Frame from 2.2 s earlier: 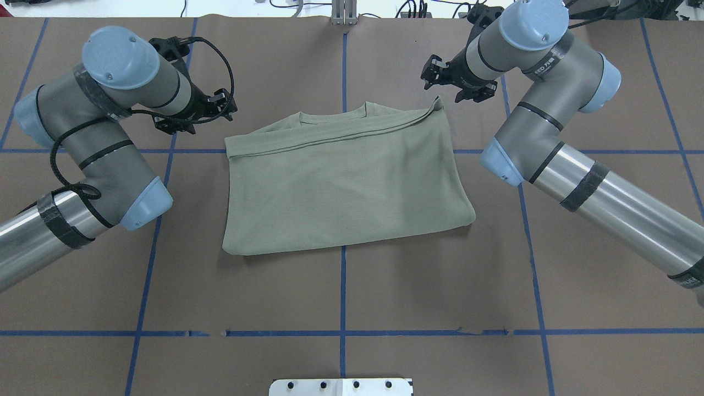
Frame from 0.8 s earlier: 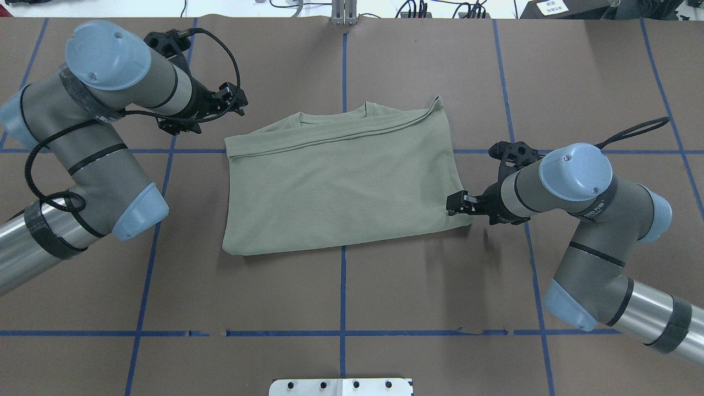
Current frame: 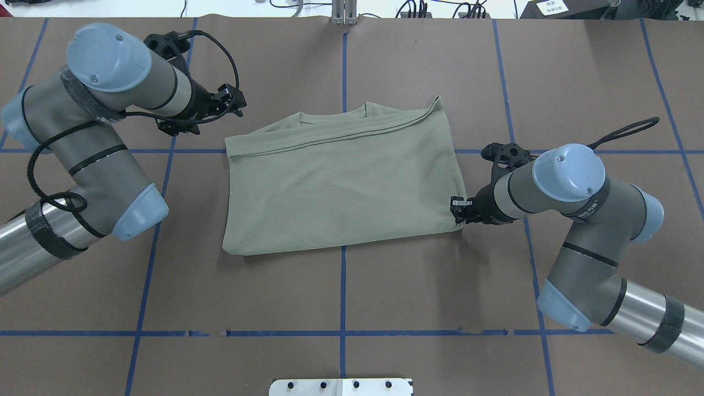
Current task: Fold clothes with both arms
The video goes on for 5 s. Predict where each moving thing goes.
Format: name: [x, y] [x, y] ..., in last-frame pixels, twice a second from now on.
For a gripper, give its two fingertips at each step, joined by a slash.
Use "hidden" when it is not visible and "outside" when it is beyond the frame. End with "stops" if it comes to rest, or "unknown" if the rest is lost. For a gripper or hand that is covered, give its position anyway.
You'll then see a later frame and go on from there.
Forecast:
olive green shirt: [347, 179] [364, 194] [393, 221] [418, 251] [433, 272] [433, 272] [433, 272] [433, 272] [433, 272] [426, 267] [406, 255]
robot's left gripper: [199, 130]/[238, 114] [199, 129]/[238, 114] [201, 129]/[240, 113] [201, 129]/[240, 113] [220, 156]/[259, 141] [256, 236]/[296, 218] [277, 294]/[314, 273] [282, 287]/[316, 265] [289, 283]/[318, 265] [301, 270]/[305, 268] [278, 218]/[281, 216]
robot's right gripper: [456, 218]/[464, 220] [467, 227]/[471, 228] [501, 295]/[504, 296] [530, 371]/[534, 371] [513, 342]/[545, 345] [507, 247]/[548, 258] [507, 212]/[547, 225] stops

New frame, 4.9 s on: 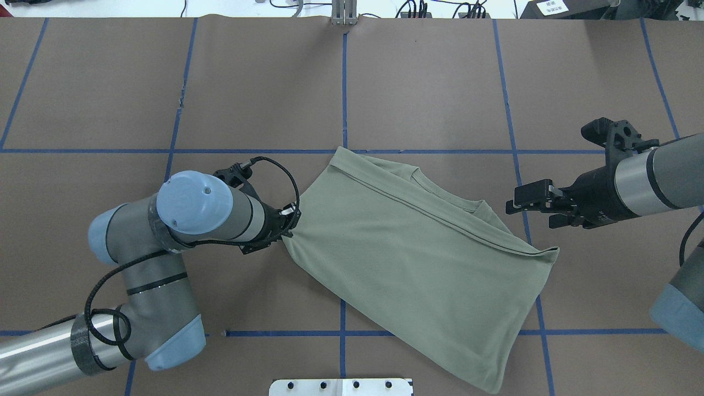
olive green shirt: [418, 262] [376, 235] [348, 204] [339, 180] [338, 174] stops
robot's left gripper: [286, 237]/[290, 235] [257, 169]/[260, 167] [261, 109]/[264, 107] [291, 66]/[294, 64] [288, 61]/[309, 49] [262, 50]/[296, 33] [227, 83]/[266, 71] [225, 118]/[264, 108] [226, 124]/[265, 114] stops
robot's right gripper: [508, 209]/[547, 222] [508, 206]/[548, 220] [509, 203]/[549, 216] [509, 201]/[549, 214] [508, 195]/[547, 208] [488, 189]/[527, 201] [429, 203]/[472, 206] [382, 222]/[424, 217] [380, 243]/[420, 234] [385, 244]/[424, 234] [394, 241]/[433, 230]

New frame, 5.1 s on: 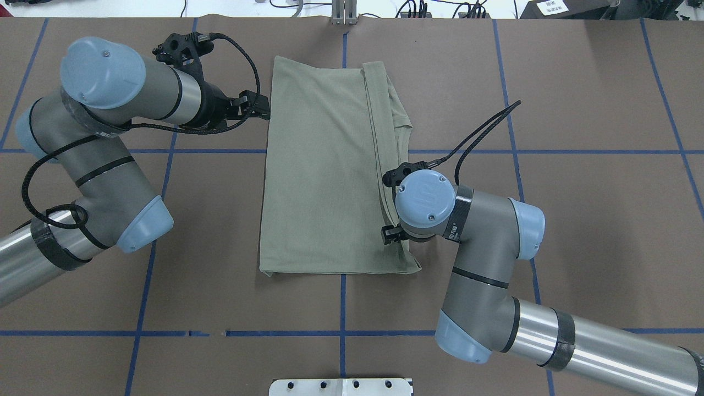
robot's left gripper: [228, 126]/[267, 116] [231, 125]/[270, 115] [232, 125]/[271, 114] [233, 125]/[272, 114] [233, 125]/[272, 115] [234, 125]/[273, 114] [234, 125]/[273, 115] [237, 125]/[276, 114] [242, 129]/[280, 116] stops
robot's right gripper: [399, 238]/[437, 227] [423, 226]/[461, 214] [425, 201]/[465, 190] [389, 172]/[428, 160] [377, 186]/[414, 174] [383, 195]/[419, 183] [390, 196]/[427, 185] [404, 188]/[441, 178] [424, 190]/[461, 181] [409, 169]/[448, 159] [385, 153]/[422, 143]

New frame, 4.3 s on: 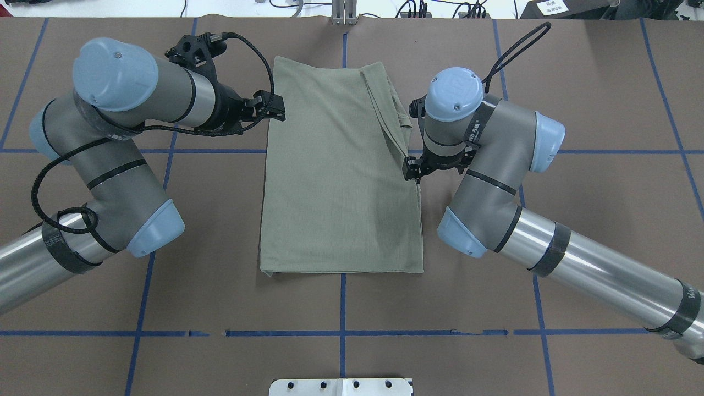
robot's left gripper: [243, 129]/[282, 117] [243, 129]/[281, 117] [243, 129]/[281, 117] [244, 129]/[282, 117] [246, 128]/[285, 115] [251, 123]/[290, 110] [252, 121]/[291, 109] stops
robot's right gripper: [418, 180]/[457, 171] [390, 156]/[428, 146] [386, 152]/[422, 142] [398, 146]/[434, 136] [414, 138]/[449, 126] [411, 131]/[447, 120] [388, 116]/[423, 105] [381, 113]/[415, 102] [383, 115]/[416, 104] [389, 112]/[423, 101] [407, 104]/[440, 92]

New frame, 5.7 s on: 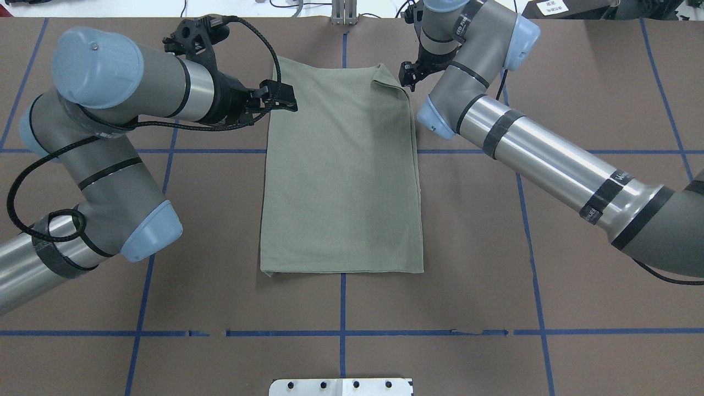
robot's left gripper: [254, 119]/[294, 106] [253, 119]/[293, 106] [253, 119]/[293, 106] [253, 119]/[293, 106] [253, 119]/[293, 106] [253, 121]/[292, 108] [248, 163]/[287, 148] [244, 242]/[281, 220] [249, 286]/[285, 263] [256, 276]/[287, 257] [255, 269]/[285, 250]
robot's right gripper: [412, 89]/[446, 78] [382, 96]/[416, 84] [376, 98]/[409, 86] [383, 92]/[416, 80] [397, 76]/[431, 64] [399, 66]/[434, 56] [406, 83]/[443, 74] [417, 135]/[456, 131] [417, 156]/[456, 153] stops

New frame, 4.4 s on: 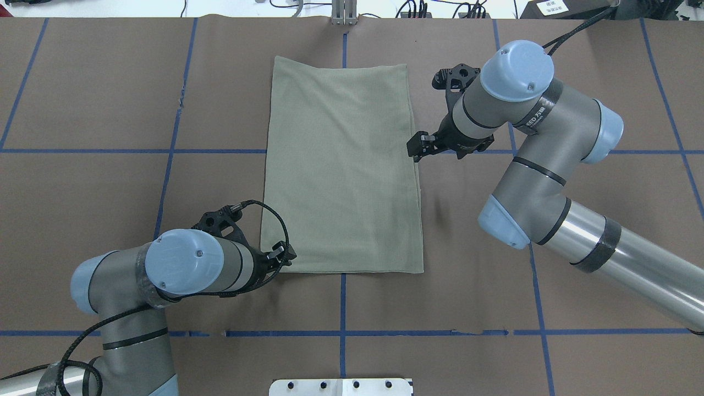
robot's left gripper: [256, 278]/[287, 258] [255, 269]/[285, 250] [260, 267]/[288, 249] [265, 263]/[287, 249] [267, 260]/[283, 250] [276, 257]/[278, 256] [284, 258]/[286, 256] [285, 260]/[288, 259] stops
robot's right gripper: [417, 159]/[456, 156] [417, 159]/[456, 156] [417, 159]/[456, 156] [416, 160]/[455, 157] [416, 160]/[456, 157] [415, 162]/[455, 160] [396, 196]/[437, 204] [383, 254]/[423, 269] [383, 259]/[421, 279] [383, 263]/[420, 282] [389, 268]/[412, 280]

